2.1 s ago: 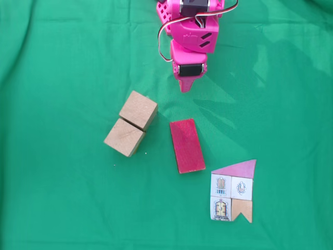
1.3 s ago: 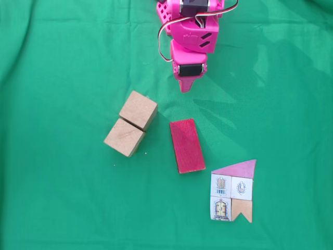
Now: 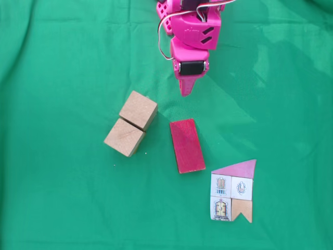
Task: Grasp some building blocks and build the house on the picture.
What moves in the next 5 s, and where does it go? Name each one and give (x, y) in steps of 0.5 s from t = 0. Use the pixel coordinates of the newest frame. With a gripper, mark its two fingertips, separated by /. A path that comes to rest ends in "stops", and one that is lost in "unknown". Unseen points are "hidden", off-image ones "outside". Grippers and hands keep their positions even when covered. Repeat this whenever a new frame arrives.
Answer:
pink robot gripper: (184, 94)/(185, 95) (183, 101)/(186, 103) (178, 104)/(184, 105) (176, 106)/(182, 106) (173, 140)/(180, 140) (172, 155)/(178, 154) (170, 161)/(177, 160) (167, 160)/(173, 158) (167, 152)/(173, 149) (168, 144)/(174, 140) (170, 136)/(175, 133)

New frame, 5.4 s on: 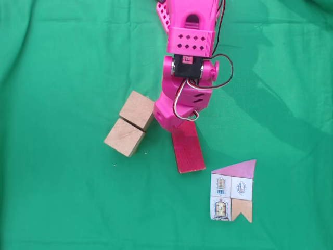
red wedge roof block: (187, 146) (187, 146) (187, 146) (187, 146) (187, 146) (187, 146) (187, 146) (187, 146) (180, 154) (181, 160) (185, 172)
pink robot gripper: (171, 130)/(176, 127) (172, 148)/(177, 143) (171, 151)/(179, 144) (173, 153)/(193, 139) (172, 160)/(196, 143) (171, 162)/(196, 145) (174, 164)/(198, 147) (174, 165)/(198, 148) (175, 165)/(194, 149) (176, 173)/(196, 155) (181, 188)/(205, 167)

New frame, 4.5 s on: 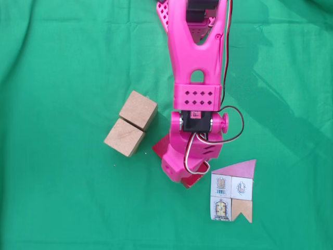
red wedge roof block: (181, 160) (185, 172) (191, 176) (198, 176) (209, 176) (193, 169) (134, 139) (115, 124) (120, 124) (126, 127) (130, 125)
pink robot gripper: (176, 173)/(196, 155) (181, 188)/(205, 167) (185, 190)/(217, 168) (186, 185)/(225, 168) (186, 181)/(234, 178) (169, 172)/(216, 173) (113, 140)/(155, 151) (95, 120)/(133, 137) (100, 122)/(137, 138) (107, 125)/(143, 141) (110, 120)/(143, 143)

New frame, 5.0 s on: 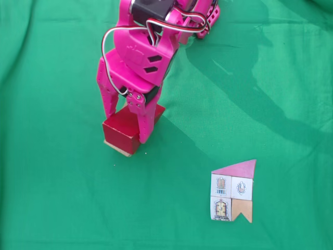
red wedge roof block: (130, 125) (134, 122) (135, 121) (136, 119) (129, 125) (113, 129) (120, 126) (126, 116) (123, 123) (124, 127) (124, 127)
pink robot gripper: (110, 120)/(143, 143) (113, 116)/(143, 141) (115, 116)/(145, 139) (117, 117)/(147, 136) (109, 120)/(141, 143) (92, 124)/(122, 148) (100, 125)/(129, 147) (106, 116)/(134, 139) (102, 122)/(131, 145) (101, 122)/(132, 147) (99, 121)/(132, 145)

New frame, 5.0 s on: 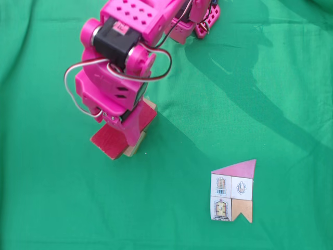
pink robot gripper: (99, 121)/(132, 145) (108, 106)/(143, 130) (86, 110)/(106, 123) (65, 115)/(73, 122) (75, 127)/(82, 131) (81, 132)/(87, 137) (84, 135)/(91, 139) (85, 136)/(92, 140) (88, 136)/(95, 139) (96, 124)/(103, 127) (149, 111)/(157, 112)

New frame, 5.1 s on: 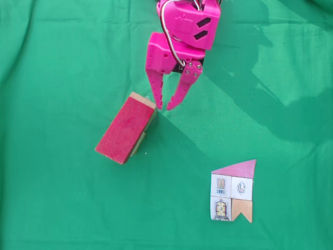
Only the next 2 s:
pink robot gripper: (160, 108)/(168, 109) (171, 105)/(179, 105) (183, 102)/(189, 101) stops

